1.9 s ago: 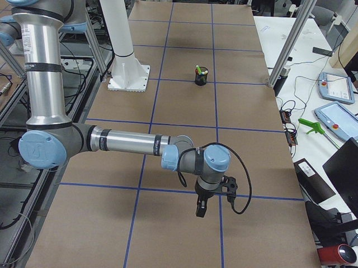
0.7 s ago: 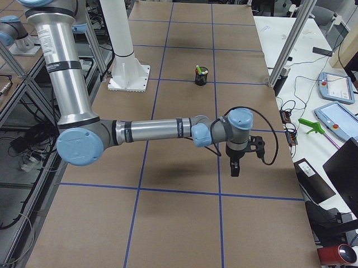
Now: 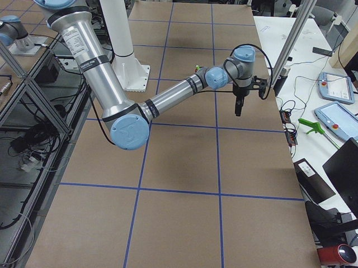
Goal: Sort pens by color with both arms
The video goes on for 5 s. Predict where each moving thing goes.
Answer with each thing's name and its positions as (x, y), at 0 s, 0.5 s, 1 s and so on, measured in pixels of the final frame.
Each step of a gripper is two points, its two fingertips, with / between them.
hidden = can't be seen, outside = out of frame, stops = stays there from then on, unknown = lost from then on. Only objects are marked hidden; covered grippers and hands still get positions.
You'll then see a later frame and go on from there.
robot's right gripper: (241, 103)/(238, 116) (233, 80)/(225, 90) (217, 74)/(206, 80) (208, 68)/(198, 73) (202, 71)/(194, 76) (205, 72)/(197, 77) (205, 69)/(198, 74) (204, 71)/(197, 76) (203, 73)/(196, 78) (203, 74)/(197, 78) (203, 74)/(199, 77)

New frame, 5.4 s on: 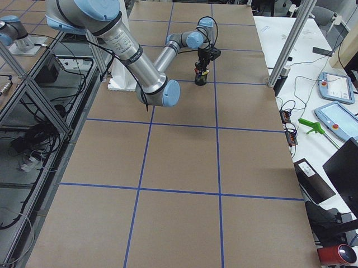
blue pen: hidden hidden hidden hidden hidden (203, 72) (207, 72) (212, 73) (218, 79) (224, 89) (226, 94)
robot's left gripper: outside outside outside outside outside (217, 0)/(220, 5) (214, 8)/(217, 13) (209, 20)/(214, 25) (199, 36)/(206, 41) (192, 55)/(198, 61) (191, 64)/(197, 69)
robot's right gripper: (204, 72)/(200, 75) (203, 73)/(200, 76) (202, 73)/(201, 75) (203, 71)/(201, 73) (207, 68)/(205, 69) (210, 67)/(208, 69) (211, 64)/(209, 65) (219, 66)/(218, 67) (229, 81)/(228, 82) (235, 91)/(235, 93) (233, 89)/(234, 91)

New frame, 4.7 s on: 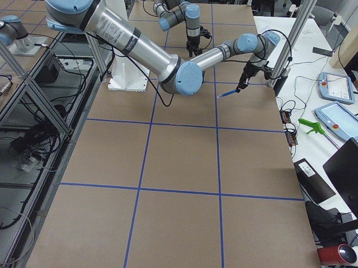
blue pen: (227, 94) (224, 94) (221, 94) (220, 96) (222, 101) stops
robot's left gripper: (191, 61)/(197, 66) (191, 65)/(196, 70) (190, 67)/(194, 71) (191, 69)/(192, 70) (192, 62)/(193, 63) (199, 51)/(200, 52) (219, 62)/(220, 63) (228, 71)/(228, 71) (228, 70)/(229, 72) (222, 53)/(224, 57) (214, 33)/(216, 39)
robot's right gripper: (236, 90)/(236, 92) (231, 90)/(231, 92) (228, 91)/(229, 93) (228, 90)/(228, 94) (239, 82)/(241, 91) (257, 93)/(255, 104) (245, 100)/(241, 113) (242, 102)/(239, 115) (248, 109)/(244, 123) (248, 108)/(244, 122) (244, 78)/(239, 90)

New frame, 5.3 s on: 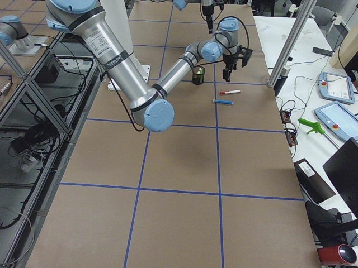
robot's left gripper: (209, 29)/(210, 34) (205, 24)/(206, 31) (205, 23)/(206, 29) (206, 22)/(206, 29) (206, 22)/(206, 28) (207, 19)/(207, 25) stops
robot's right gripper: (234, 71)/(228, 82) (217, 62)/(212, 71) (207, 62)/(205, 70) (201, 66)/(200, 72) (199, 69)/(198, 73) (199, 70)/(198, 73) (200, 69)/(198, 73) (201, 68)/(199, 72) (203, 68)/(202, 72) stops

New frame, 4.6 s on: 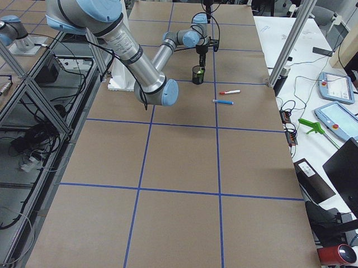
green pen: (200, 75) (200, 75) (200, 74) (201, 72) (202, 70) (209, 60) (221, 56) (243, 69) (245, 77) (237, 82) (229, 88)
robot's left gripper: (207, 18)/(208, 24) (207, 18)/(208, 24) (207, 18)/(208, 24) (208, 17)/(211, 23) (206, 19)/(211, 25) (205, 20)/(211, 26) (203, 24)/(211, 29) (197, 32)/(207, 35) (190, 49)/(202, 51) (193, 58)/(205, 60) (194, 62)/(207, 62)
robot's right gripper: (204, 67)/(203, 70) (203, 68)/(203, 70) (203, 68)/(202, 70) (202, 67)/(202, 69) (204, 63)/(204, 65) (207, 53)/(207, 55) (224, 45)/(223, 47) (248, 63)/(249, 65) (240, 73)/(240, 75) (232, 73)/(232, 76) (239, 70)/(237, 81)

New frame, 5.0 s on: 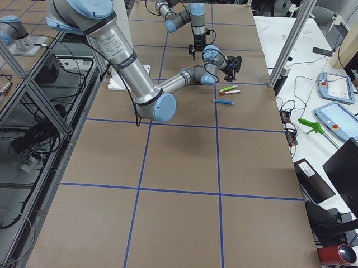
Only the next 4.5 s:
yellow pen: hidden hidden (198, 75) hidden hidden hidden (198, 68) (199, 62) (209, 60) (223, 61)
robot's left gripper: (194, 62)/(207, 62) (193, 68)/(204, 69) (194, 72)/(204, 72) (196, 73)/(203, 73) (196, 73)/(203, 73) (199, 73)/(201, 73) (198, 70)/(200, 70) (196, 59)/(198, 59) (205, 54)/(206, 54) (218, 60)/(219, 60)
robot's right gripper: (240, 70)/(237, 81) (255, 80)/(250, 94) (254, 101)/(249, 115) (246, 108)/(238, 121) (231, 105)/(227, 117) (222, 119)/(224, 132) (212, 146)/(213, 162) (202, 155)/(203, 172) (202, 157)/(203, 176) (202, 158)/(203, 177)

